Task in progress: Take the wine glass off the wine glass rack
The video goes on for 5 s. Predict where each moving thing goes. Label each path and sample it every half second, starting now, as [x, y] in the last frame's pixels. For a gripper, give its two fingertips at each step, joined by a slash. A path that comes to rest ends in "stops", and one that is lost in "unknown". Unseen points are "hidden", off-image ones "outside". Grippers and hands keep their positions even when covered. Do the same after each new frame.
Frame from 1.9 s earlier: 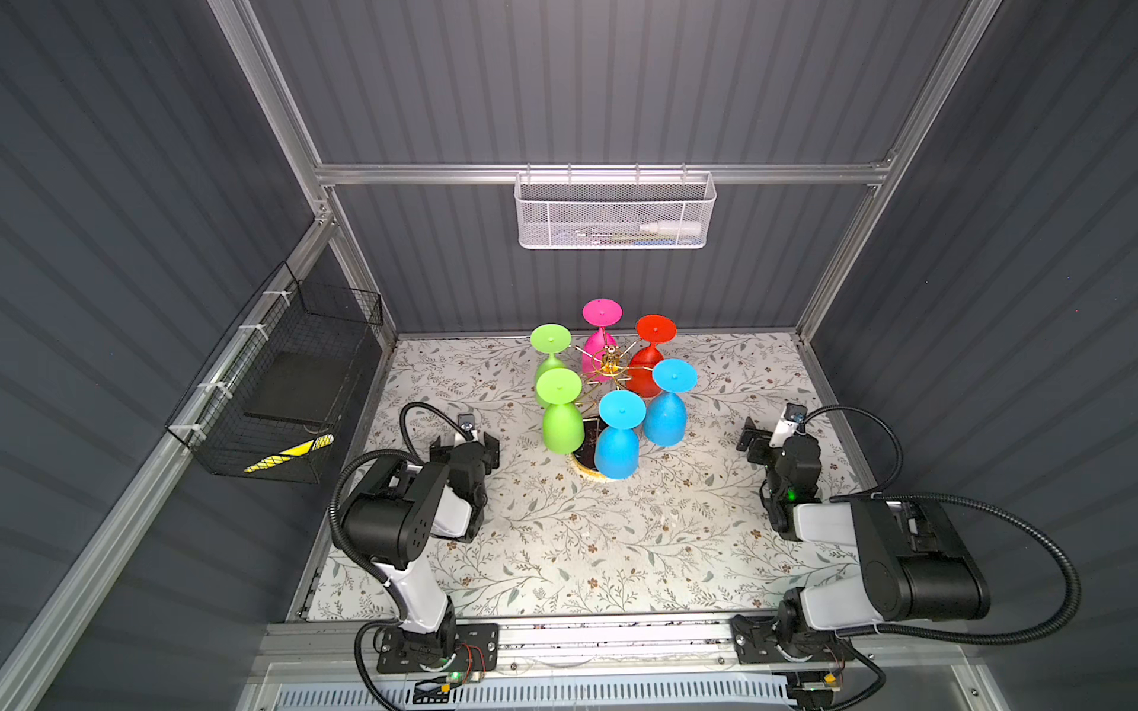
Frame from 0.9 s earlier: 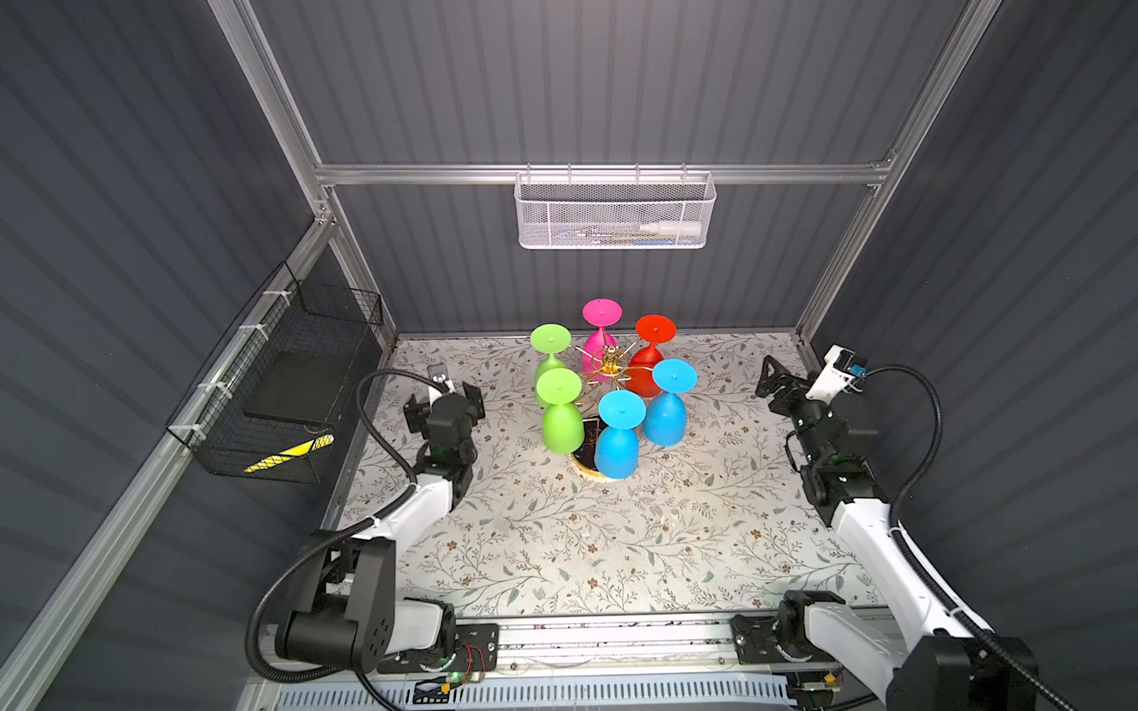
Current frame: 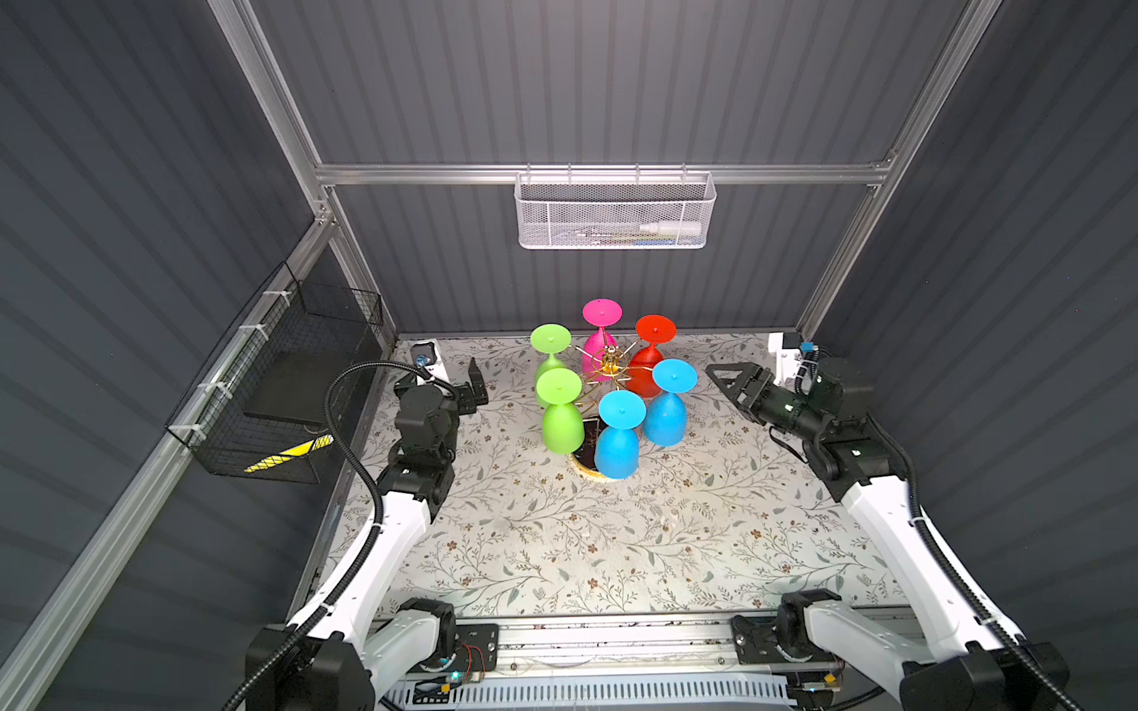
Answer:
blue wine glass: [669, 405] [667, 405] [674, 398] [674, 392] [663, 386] [656, 390] [674, 402] [708, 381] [725, 341] [685, 339] [674, 336]
robot's left gripper: [421, 368]/[472, 361] [423, 369]/[475, 363] [424, 371]/[475, 365] [425, 371]/[476, 365] [424, 370]/[476, 364] [422, 369]/[474, 363] [422, 370]/[474, 363] [479, 326]/[513, 329] [599, 327]/[608, 339] [649, 337]/[651, 348] [659, 346]/[658, 347]
robot's right gripper: [708, 368]/[719, 379] [682, 371]/[689, 380] [686, 368]/[686, 369] [685, 366]/[685, 366] [669, 355]/[670, 356] [653, 360]/[654, 360] [672, 373]/[672, 374] [729, 375]/[729, 375] [719, 337]/[719, 336] [682, 338]/[682, 337] [671, 336]/[672, 335]

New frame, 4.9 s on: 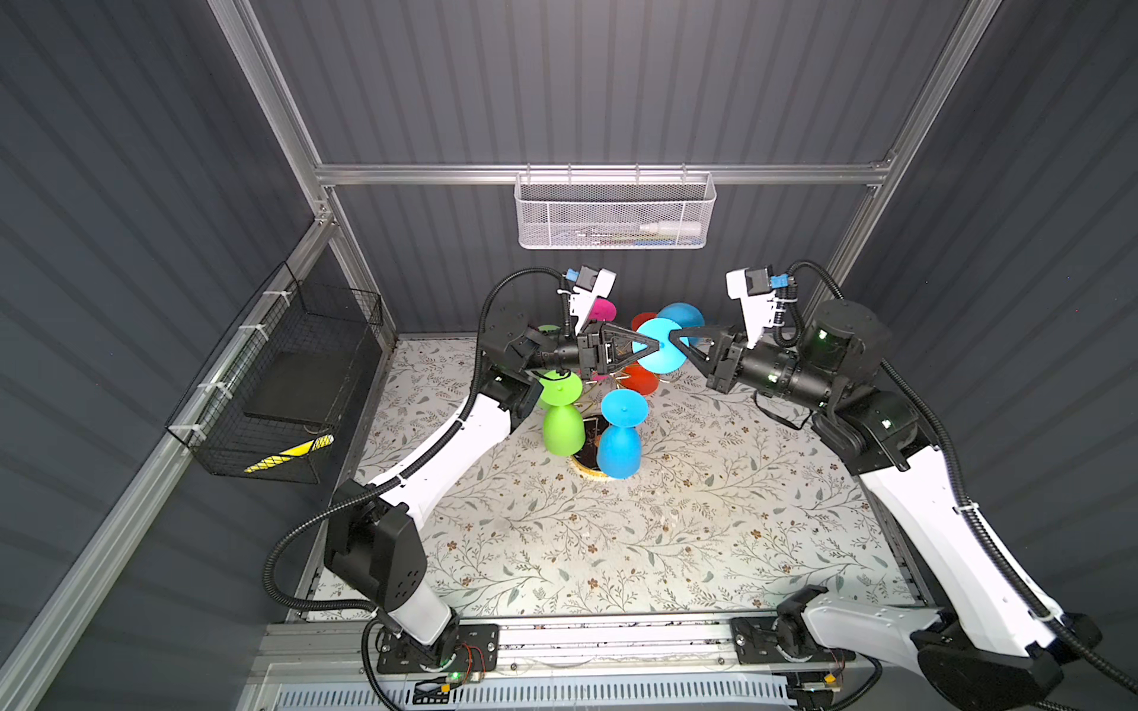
blue wine glass: [672, 336] [678, 337] [672, 340] [672, 342] [672, 346] [673, 345] [685, 344] [705, 346] [704, 351] [696, 360] [688, 370]
robot's left gripper: [659, 345]/[659, 346] [655, 344]/[655, 344] [653, 343]/[653, 343] [653, 342]/[653, 342] [655, 338]/[654, 337] [651, 336]/[650, 336] [647, 330]/[641, 328] [636, 318]/[636, 320] [592, 332]/[613, 350] [597, 321]/[613, 349] [615, 317]/[628, 343]
robot's right gripper: [670, 336]/[671, 335] [707, 349]/[740, 331] [693, 369]/[742, 333] [667, 369]/[706, 323] [657, 360]/[695, 314] [658, 357]/[691, 318] [670, 360]/[702, 326] [681, 370]/[712, 343] [684, 378]/[715, 356] [679, 391]/[708, 373] [669, 394]/[697, 377]

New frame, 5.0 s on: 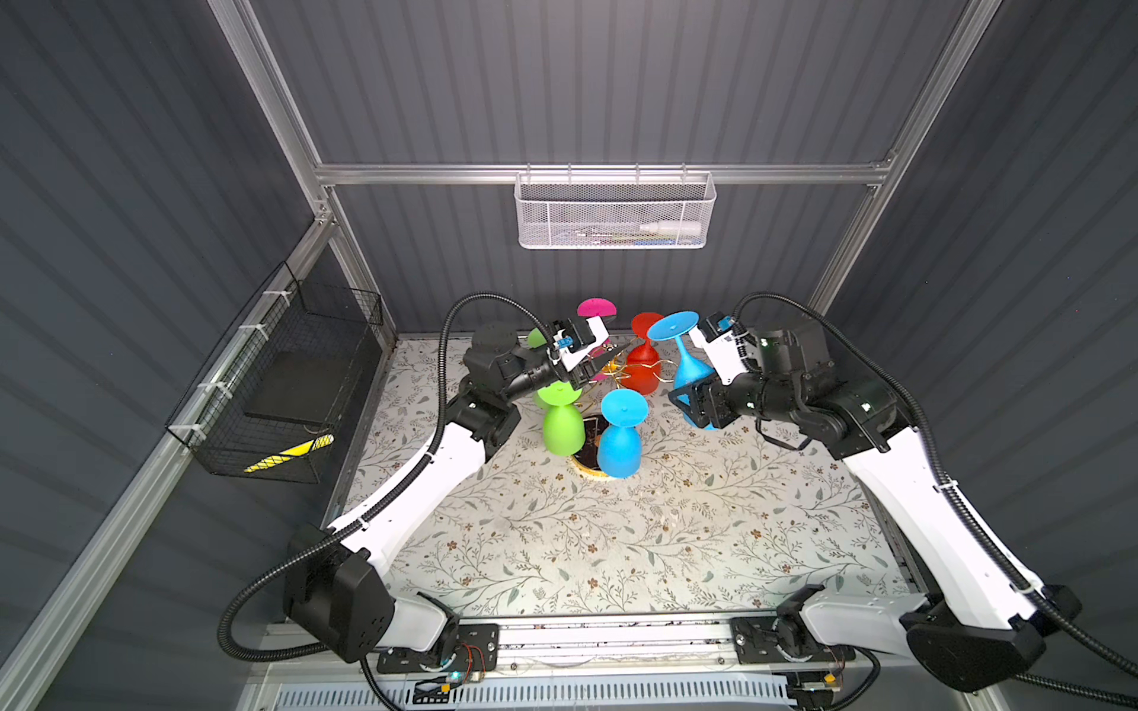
blue wine glass: [688, 370] [675, 368] [668, 370] [666, 370] [665, 365] [661, 347] [654, 343] [655, 344] [658, 346] [661, 345] [686, 332]
robot's left gripper: [615, 317]/[628, 343] [624, 322]/[636, 348] [629, 323]/[637, 342] [634, 333]/[636, 337] [627, 329]/[628, 331] [610, 321]/[611, 322] [603, 328]/[604, 329] [602, 329]/[604, 330] [606, 331]/[607, 332] [607, 331]/[608, 332] [591, 322]/[614, 336]
robot's right gripper: [669, 394]/[697, 377] [654, 395]/[682, 377] [648, 399]/[676, 382] [646, 399]/[674, 382] [647, 395]/[682, 374] [685, 378]/[719, 360] [729, 372]/[744, 366] [722, 366]/[733, 364] [710, 359]/[716, 359] [700, 359]/[700, 359] [724, 353]/[724, 353]

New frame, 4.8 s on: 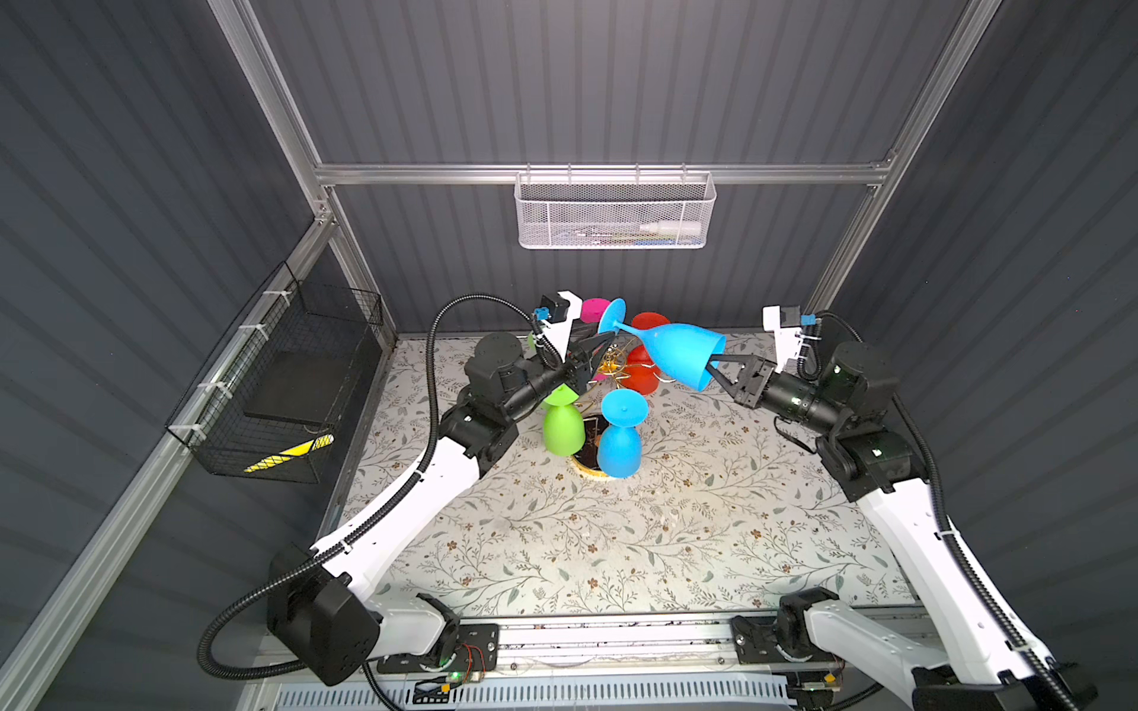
blue wine glass: [662, 343] [717, 339] [736, 359] [712, 362] [695, 367] [689, 373] stops
robot's left gripper: [599, 325]/[613, 335] [572, 312]/[609, 333] [543, 309]/[594, 333] [524, 315]/[577, 338] [515, 321]/[570, 344] [515, 324]/[569, 347] [512, 324]/[566, 347] [510, 330]/[564, 352] stops
robot's right gripper: [702, 360]/[702, 360] [768, 351]/[768, 351] [769, 374]/[769, 374] [735, 351]/[735, 351] [714, 358]/[714, 358] [703, 367]/[709, 366] [697, 352]/[714, 351] [717, 361]/[736, 365] [692, 391]/[704, 395] [649, 401]/[660, 405] [635, 403]/[643, 407]

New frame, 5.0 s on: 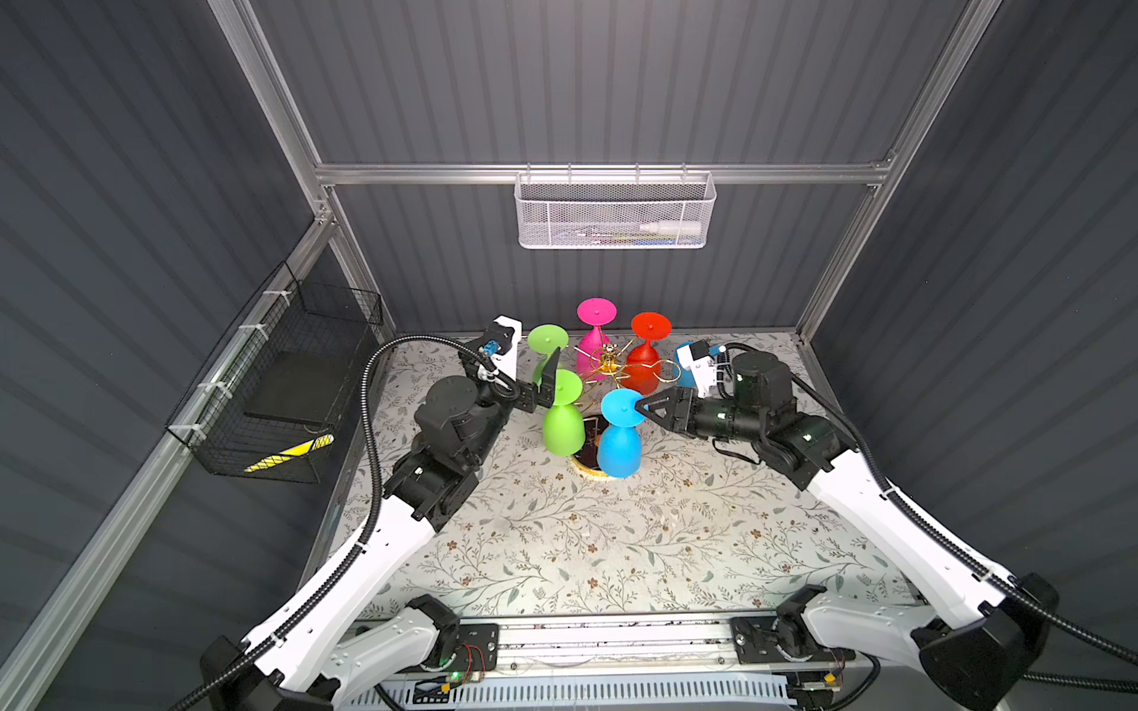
blue wine glass: [621, 437] [625, 426] [632, 418] [627, 412] [622, 407] [618, 404] [609, 406] [620, 415] [638, 427] [657, 438] [665, 421]
robot's left gripper: [503, 331]/[558, 351] [499, 334]/[555, 353] [497, 338]/[553, 356] [497, 337]/[553, 356] [494, 336]/[551, 355] [492, 335]/[549, 355] [490, 336]/[548, 355] [492, 335]/[549, 353] [502, 335]/[557, 350] [509, 325]/[557, 336] [549, 312]/[578, 324]
robot's right gripper: [635, 403]/[644, 407] [636, 400]/[637, 401] [638, 394]/[638, 394] [637, 385]/[638, 385] [633, 380]/[633, 380] [629, 375]/[629, 376] [618, 378]/[618, 379] [619, 388]/[620, 388] [627, 404]/[627, 404] [663, 422]/[663, 422] [696, 401]/[696, 401]

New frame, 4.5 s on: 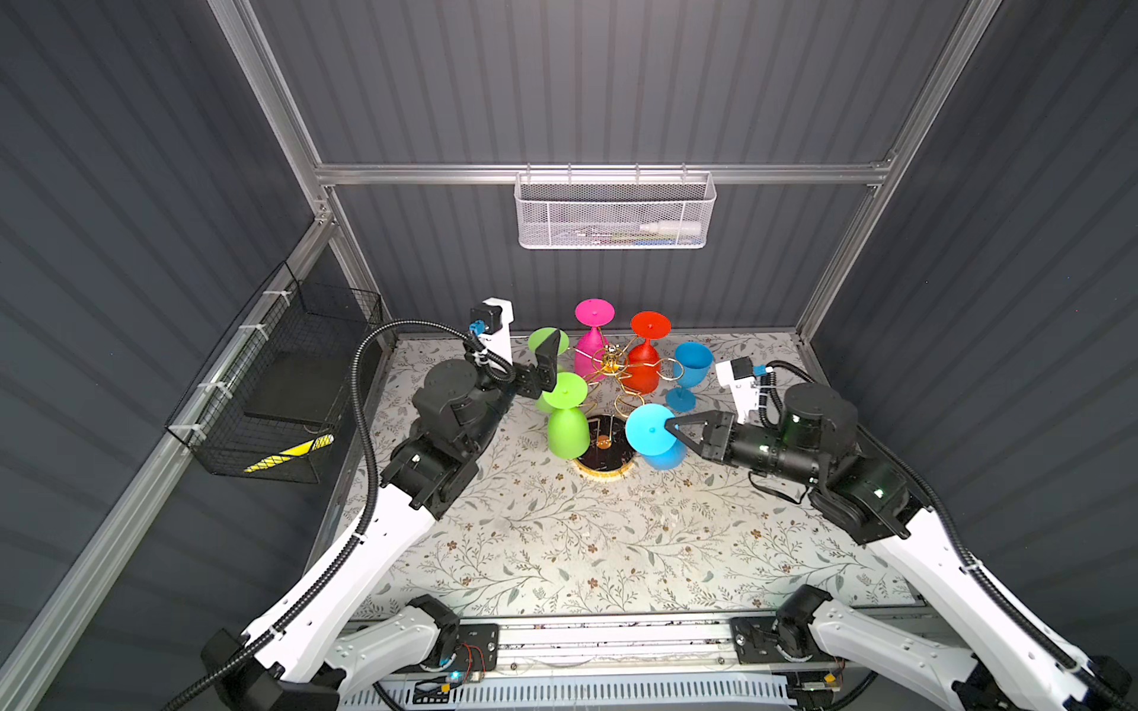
blue wine glass: [658, 439] [666, 419] [674, 400] [671, 393] [667, 387] [668, 377] [672, 373] stops
robot's left gripper: [511, 323]/[558, 334] [555, 313]/[583, 326] [612, 339]/[621, 355] [637, 359]/[644, 373] [653, 374]/[658, 386] [659, 382]/[659, 385] [659, 385]/[659, 386] [661, 382]/[661, 383] [663, 376]/[663, 376] stops
robot's right gripper: [666, 422]/[666, 422] [697, 400]/[697, 400] [690, 393]/[690, 393] [685, 388]/[685, 388] [680, 382]/[680, 382] [677, 377]/[677, 377] [707, 388]/[730, 373] [702, 408]/[741, 374] [688, 400]/[729, 358] [671, 394]/[708, 347] [661, 391]/[694, 345]

